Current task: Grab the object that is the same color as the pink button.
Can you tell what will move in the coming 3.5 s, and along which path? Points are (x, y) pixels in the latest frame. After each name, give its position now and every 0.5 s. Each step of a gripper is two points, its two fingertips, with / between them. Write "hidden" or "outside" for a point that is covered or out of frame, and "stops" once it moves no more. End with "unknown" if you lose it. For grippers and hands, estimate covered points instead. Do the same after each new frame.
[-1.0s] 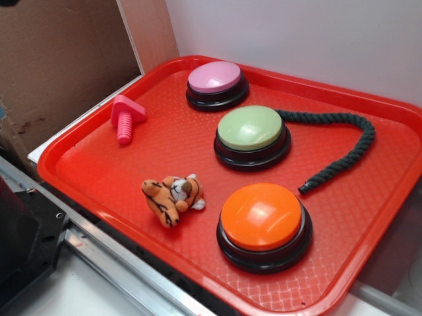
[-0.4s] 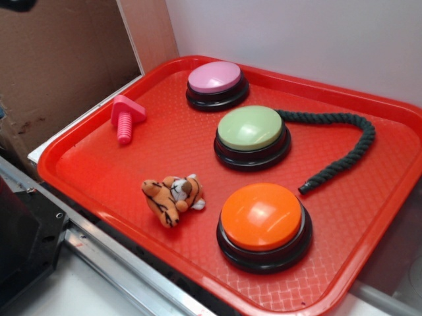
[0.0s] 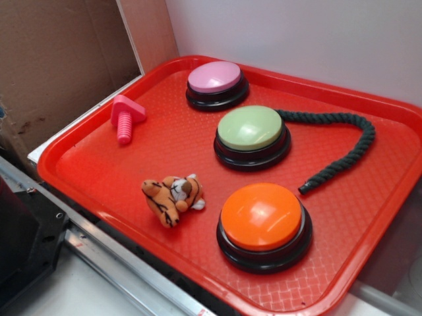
pink plastic toy bolt: (127, 117) (127, 117) (127, 117) (127, 117) (127, 117) (128, 117) (135, 117) (127, 97)
robot's right gripper: outside (89, 4)/outside (122, 70)/(167, 66) (94, 97)/(140, 94) (81, 94)/(128, 90) (108, 127)/(151, 126) (122, 134)/(149, 134) (120, 95)/(142, 96)

